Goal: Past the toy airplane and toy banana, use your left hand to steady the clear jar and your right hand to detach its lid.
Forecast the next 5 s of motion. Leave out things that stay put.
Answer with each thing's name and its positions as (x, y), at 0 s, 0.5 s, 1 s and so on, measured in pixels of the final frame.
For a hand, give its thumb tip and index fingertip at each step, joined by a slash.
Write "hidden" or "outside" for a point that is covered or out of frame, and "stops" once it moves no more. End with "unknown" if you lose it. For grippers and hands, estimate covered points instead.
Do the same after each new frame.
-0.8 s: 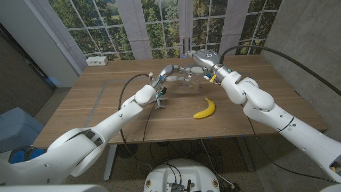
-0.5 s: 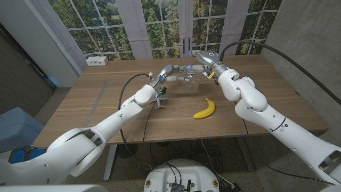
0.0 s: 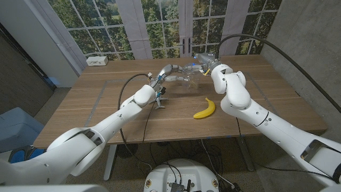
clear plastic jar: (190, 79) (190, 79) (190, 79) (191, 79) (193, 80) (197, 82) (209, 92) (215, 94) (219, 93) (223, 92) (225, 92)
round gray jar lid: (190, 68) (190, 68) (190, 68) (191, 68) (191, 69) (192, 71) (195, 78) (195, 75) (195, 71) (195, 66) (197, 65)
left robot hand: (189, 79)/(188, 73) (188, 79)/(188, 72) (188, 79)/(188, 72) (188, 79)/(188, 73) (189, 81)/(188, 73) (189, 81)/(188, 73) (187, 76)/(188, 72) (187, 74)/(187, 70) (186, 73)/(187, 68) (186, 72)/(187, 66) (183, 68)/(184, 62)
right robot hand: (186, 68)/(193, 57) (185, 69)/(194, 60) (184, 70)/(193, 61) (185, 71)/(192, 62) (187, 74)/(189, 64) (189, 78)/(187, 67) (194, 82)/(187, 72) (195, 81)/(188, 69) (196, 77)/(189, 64) (196, 74)/(190, 59) (199, 72)/(194, 57)

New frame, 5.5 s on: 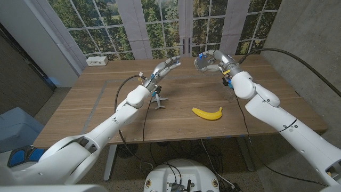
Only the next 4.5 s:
round gray jar lid: (201, 63) (203, 69) (203, 75) (203, 78) (202, 81) (202, 83) (202, 88) stops
left robot hand: (181, 63)/(180, 57) (176, 60)/(176, 53) (174, 58)/(173, 51) (173, 57)/(172, 50) (172, 56)/(171, 50) (171, 56)/(170, 50) stops
right robot hand: (202, 70)/(199, 57) (203, 75)/(201, 63) (204, 79)/(201, 69) (203, 83)/(200, 73) (203, 86)/(200, 77) (202, 88)/(200, 79) (198, 89)/(201, 81) (196, 84)/(200, 78) (197, 74)/(198, 71) (198, 69)/(197, 67)

